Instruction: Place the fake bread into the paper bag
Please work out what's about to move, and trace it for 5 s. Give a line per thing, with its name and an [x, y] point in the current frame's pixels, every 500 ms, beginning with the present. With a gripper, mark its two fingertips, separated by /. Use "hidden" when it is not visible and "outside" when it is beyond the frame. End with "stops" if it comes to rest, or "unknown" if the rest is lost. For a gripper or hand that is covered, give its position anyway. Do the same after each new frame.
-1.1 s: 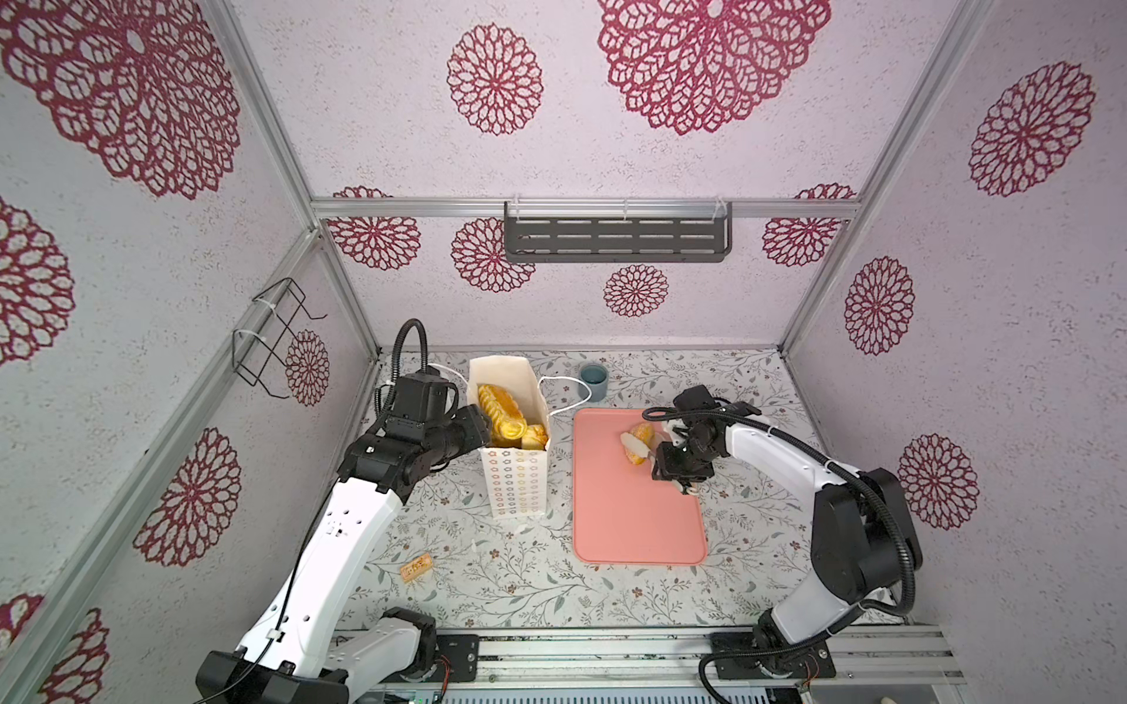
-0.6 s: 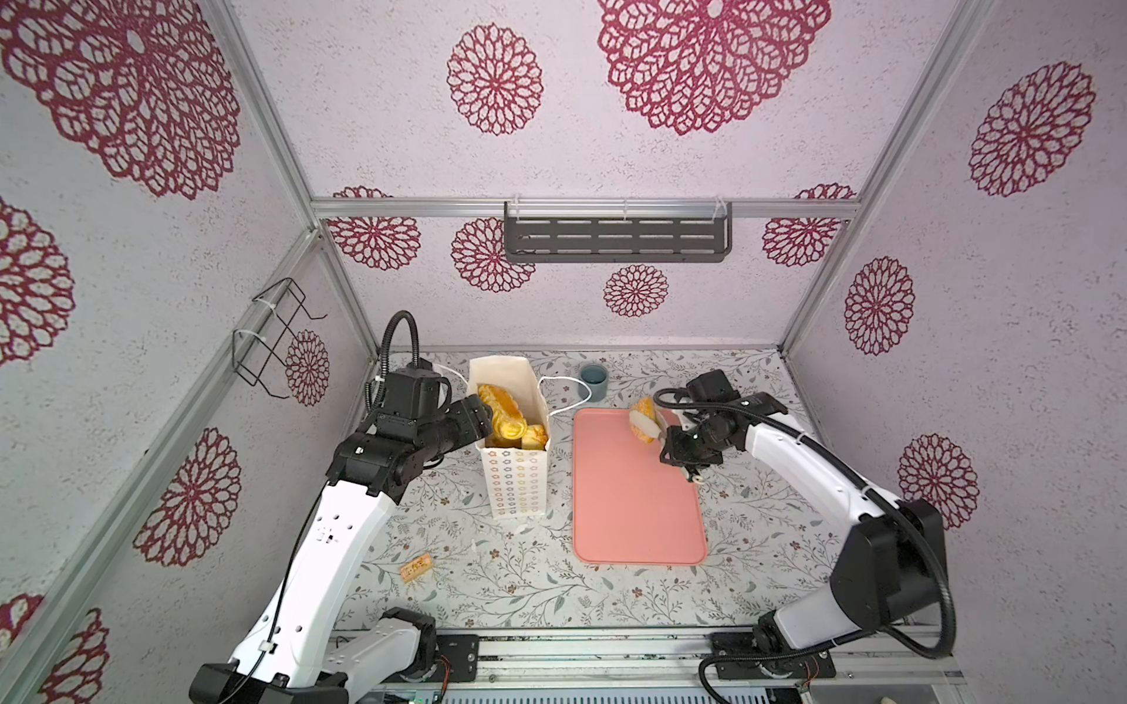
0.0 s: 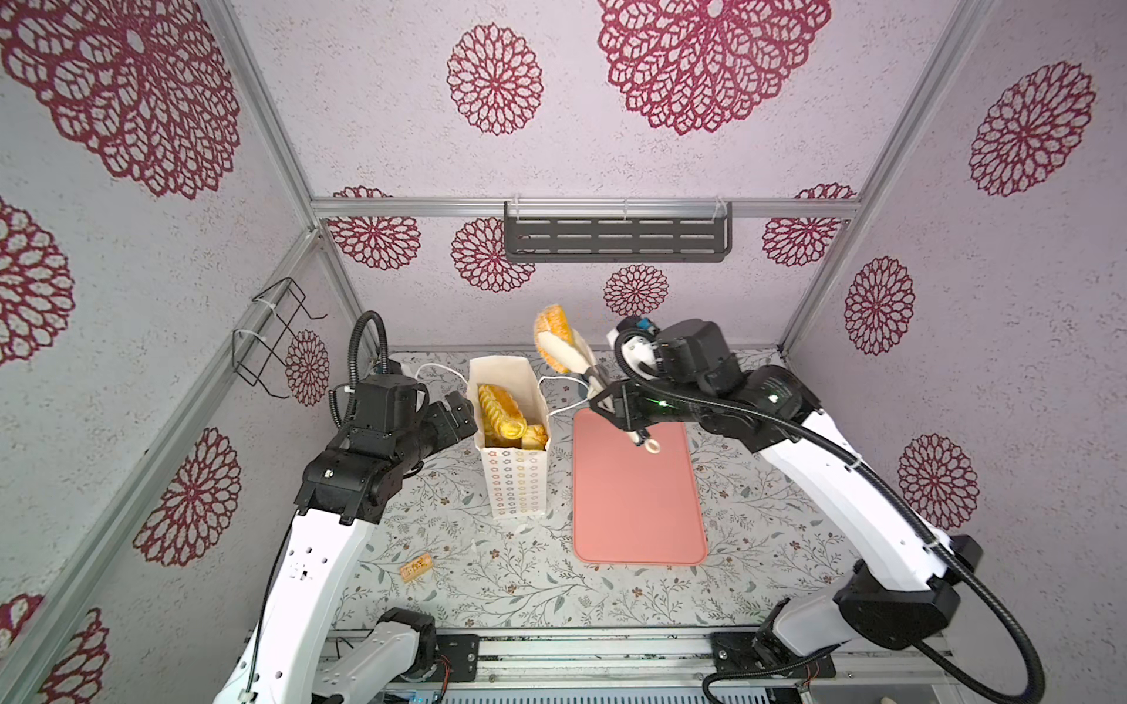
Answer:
round bread roll: [555, 331] [525, 380] [530, 403] stops
white-tipped tongs: [597, 391] [555, 415] [614, 387] [753, 477] [771, 492] stops
robot's left gripper: [423, 429]/[470, 406] [401, 449]/[448, 422] [397, 451]/[443, 422] [378, 485]/[419, 449] [367, 486]/[407, 450] [361, 468]/[402, 435] [346, 464]/[394, 436] [358, 481]/[402, 455] [376, 452]/[420, 435] [378, 442]/[422, 426] [373, 443]/[416, 426]
robot's right gripper: [591, 404]/[602, 402] [553, 430]/[573, 423] [596, 403]/[616, 398] [743, 483]/[762, 492] [753, 500]/[783, 522] [767, 478]/[806, 511] [820, 429]/[861, 461] [777, 465]/[823, 490] [752, 451]/[798, 466] [735, 442]/[780, 452] [734, 444]/[780, 453]

